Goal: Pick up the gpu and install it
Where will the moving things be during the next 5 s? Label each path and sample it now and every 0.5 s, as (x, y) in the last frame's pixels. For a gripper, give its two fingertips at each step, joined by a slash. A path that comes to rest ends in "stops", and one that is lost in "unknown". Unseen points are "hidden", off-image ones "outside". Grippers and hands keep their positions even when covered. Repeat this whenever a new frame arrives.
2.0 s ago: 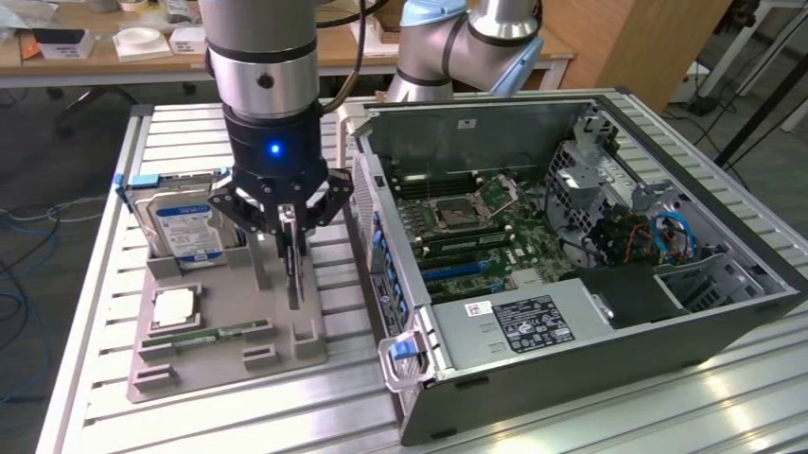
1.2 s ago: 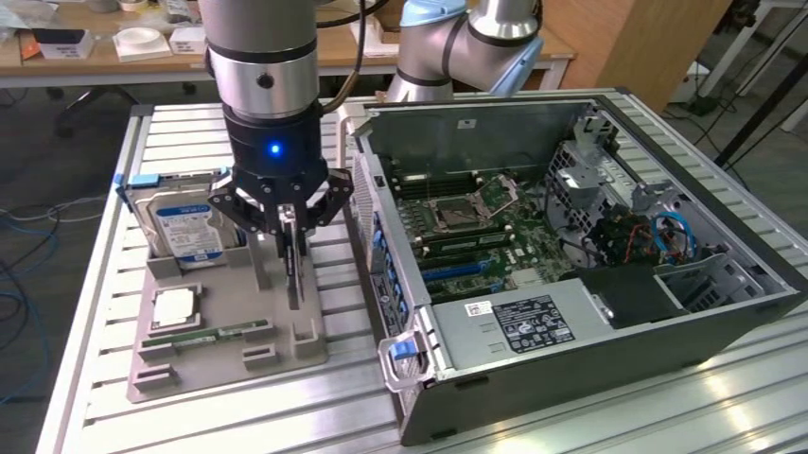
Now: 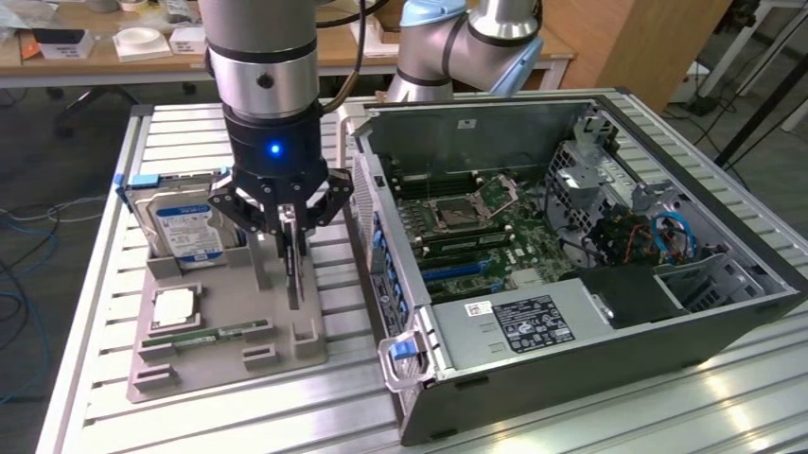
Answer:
graphics card with metal bracket: (292, 255) (291, 255) (290, 249) (288, 236) (287, 223) (285, 208) (283, 190) (282, 174) (284, 168) (309, 165) (331, 163)
gripper: (300, 253)/(284, 254) (300, 253)/(284, 254) (299, 251)/(283, 253) (297, 239)/(281, 240) (296, 224)/(279, 226) (294, 209)/(277, 210) (292, 192)/(274, 193) (290, 176)/(271, 177) (292, 172)/(273, 173) (316, 169)/(297, 170) (340, 167)/(322, 168)

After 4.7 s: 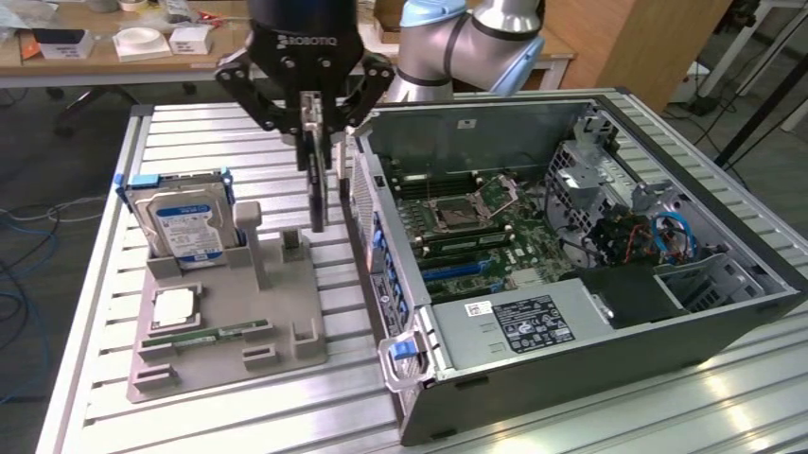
graphics card with metal bracket: (314, 164) (342, 162) (368, 159) (392, 158) (415, 156) (437, 154) (457, 153) (475, 151) (494, 150) (512, 149) (523, 148)
gripper: (325, 168)/(307, 169) (350, 166)/(332, 167) (373, 163)/(356, 164) (396, 161)/(379, 162) (418, 158)/(402, 159) (437, 156)/(421, 157) (456, 154)/(440, 155) (476, 152)/(461, 153) (496, 150)/(481, 151) (515, 148)/(500, 149) (527, 147)/(513, 148)

